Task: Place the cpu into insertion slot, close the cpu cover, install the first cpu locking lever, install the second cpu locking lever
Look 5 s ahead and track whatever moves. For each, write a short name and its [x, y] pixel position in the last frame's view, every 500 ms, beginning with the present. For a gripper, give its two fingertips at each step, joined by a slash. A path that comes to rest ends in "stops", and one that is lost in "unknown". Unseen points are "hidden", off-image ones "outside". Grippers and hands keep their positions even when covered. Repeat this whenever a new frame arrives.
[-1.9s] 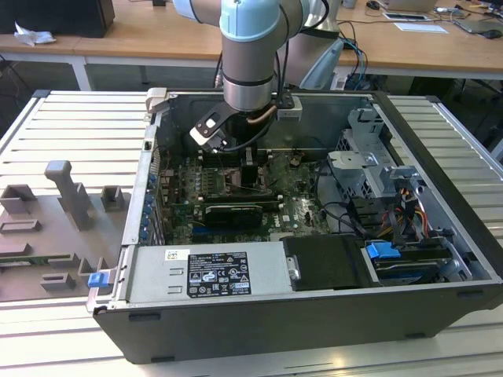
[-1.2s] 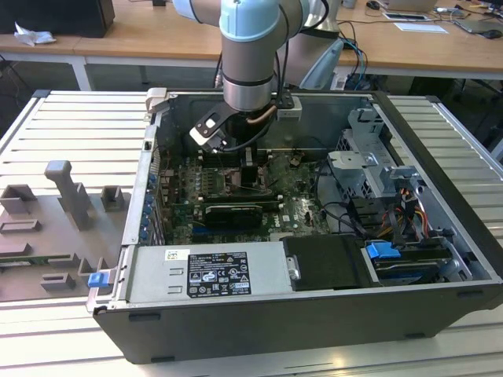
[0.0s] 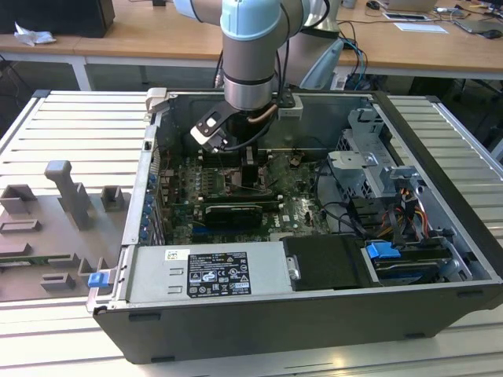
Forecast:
gripper: [247, 191]/[245, 173] [248, 189]/[246, 171] [247, 186]/[246, 173] [247, 179]/[247, 179] [247, 179]/[247, 179] [247, 178]/[247, 178] [247, 177]/[247, 177] [247, 175]/[247, 175] [248, 175]/[248, 174] [248, 170]/[248, 170] [252, 170]/[252, 170]

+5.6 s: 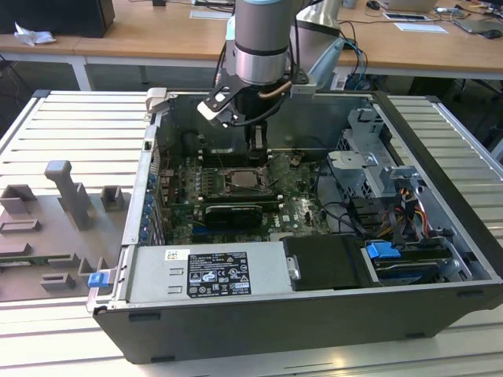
gripper: [253, 167]/[253, 167] [253, 166]/[253, 166] [256, 164]/[256, 164] [263, 163]/[263, 163] [266, 157]/[266, 157] [275, 157]/[275, 157] [284, 157]/[284, 157] [295, 157]/[295, 157] [300, 157]/[300, 156] [304, 156]/[304, 156] [307, 156]/[307, 156]

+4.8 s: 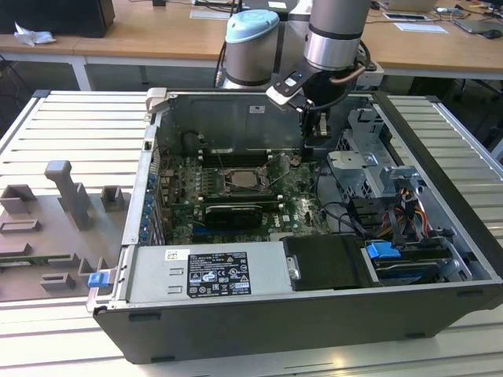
gripper: [306, 156]/[306, 156] [308, 156]/[308, 156] [312, 156]/[312, 156] [307, 158]/[307, 158] [303, 161]/[303, 161] [302, 161]/[302, 161] [300, 162]/[300, 161] [297, 162]/[297, 162] [290, 162]/[290, 162] [285, 162]/[285, 162] [280, 162]/[280, 162]

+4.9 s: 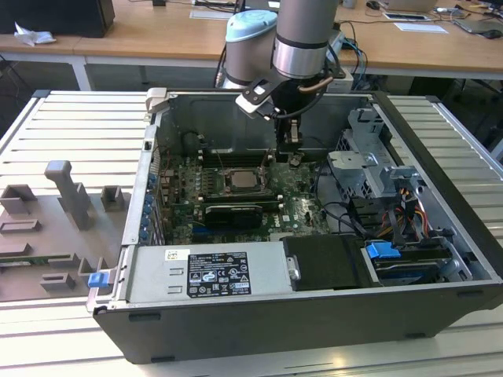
metal CPU socket cover: [266, 167] [265, 167] [264, 167] [263, 167] [260, 169] [251, 176] [245, 180] stops
gripper: [281, 162]/[281, 162] [278, 162]/[278, 162] [276, 162]/[276, 162] [274, 162]/[274, 162] [273, 163]/[273, 162] [271, 163]/[271, 162] [268, 163]/[268, 163] [263, 167]/[263, 167] [258, 168]/[258, 168] [252, 169]/[252, 169] [248, 169]/[248, 169]

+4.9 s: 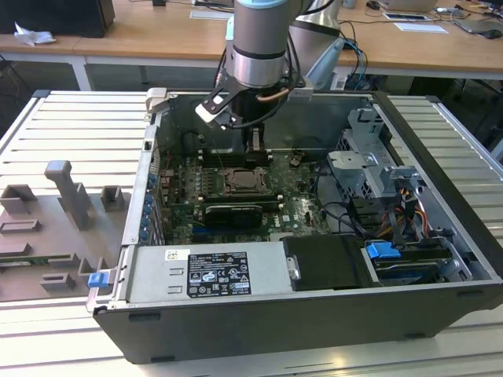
gripper: [249, 169]/[249, 169] [246, 169]/[246, 169] [242, 169]/[242, 169] [240, 170]/[240, 169] [238, 170]/[238, 169] [238, 169]/[238, 168] [238, 167]/[238, 167] [238, 164]/[238, 164] [238, 160]/[238, 160] [238, 155]/[238, 155] [238, 155]/[238, 155]

